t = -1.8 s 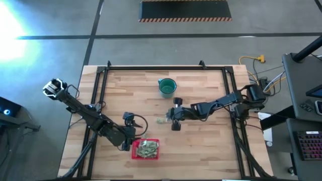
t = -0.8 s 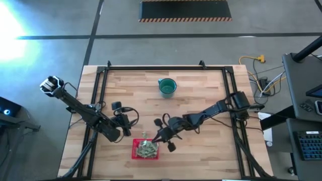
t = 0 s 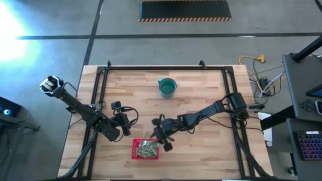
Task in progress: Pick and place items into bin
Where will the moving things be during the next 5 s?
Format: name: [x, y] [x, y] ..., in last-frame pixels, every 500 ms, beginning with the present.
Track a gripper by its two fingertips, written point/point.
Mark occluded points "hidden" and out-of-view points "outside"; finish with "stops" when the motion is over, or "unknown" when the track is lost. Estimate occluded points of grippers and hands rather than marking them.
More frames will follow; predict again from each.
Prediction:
robot's left gripper: [134, 109]/[137, 117] [134, 109]/[137, 117] [134, 109]/[137, 117] [134, 109]/[137, 117] [134, 109]/[137, 117] [134, 109]/[137, 118] [134, 110]/[137, 118] [134, 110]/[137, 118] [135, 118]/[136, 126] [135, 123]/[135, 132] [137, 125]/[136, 133]
robot's right gripper: [151, 143]/[149, 139] [154, 127]/[154, 124] [158, 123]/[158, 120] [159, 121]/[159, 120] [161, 119]/[162, 114] [162, 119]/[163, 117] [161, 118]/[161, 118] [155, 143]/[155, 143] [153, 147]/[153, 147] [154, 149]/[152, 144] [157, 130]/[156, 125]

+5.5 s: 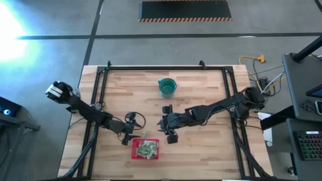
small green packet: [144, 135] [145, 135] [147, 134] [146, 135] [144, 142] [148, 150] stops
robot's left gripper: [142, 128]/[141, 136] [148, 131]/[146, 139] [147, 134]/[146, 136] [147, 129]/[147, 130] [142, 142]/[142, 142] [149, 149]/[149, 149] [151, 144]/[150, 147] [149, 146]/[147, 152] [152, 136]/[150, 143] [145, 129]/[143, 137] [139, 107]/[140, 114]
robot's right gripper: [159, 130]/[158, 125] [162, 132]/[161, 127] [163, 132]/[163, 127] [165, 132]/[164, 127] [174, 124]/[174, 120] [183, 121]/[183, 118] [185, 119]/[186, 117] [181, 117]/[182, 115] [181, 114]/[182, 112] [174, 115]/[175, 113] [182, 116]/[182, 114]

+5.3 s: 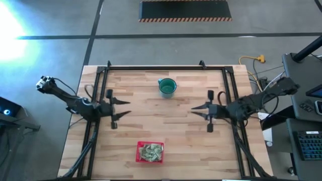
robot's left gripper: [130, 103]/[131, 110] [115, 99]/[115, 107] [123, 105]/[123, 113] [122, 97]/[123, 104] [121, 98]/[121, 105] [119, 96]/[120, 103] [125, 100]/[125, 107] [127, 105]/[127, 111] [129, 106]/[129, 112] [130, 108]/[130, 113] [130, 108]/[130, 114]
robot's right gripper: [191, 112]/[191, 110] [208, 104]/[208, 102] [212, 114]/[211, 112] [206, 109]/[206, 107] [206, 107]/[206, 105] [208, 107]/[207, 106] [207, 108]/[207, 107] [206, 110]/[205, 108] stops

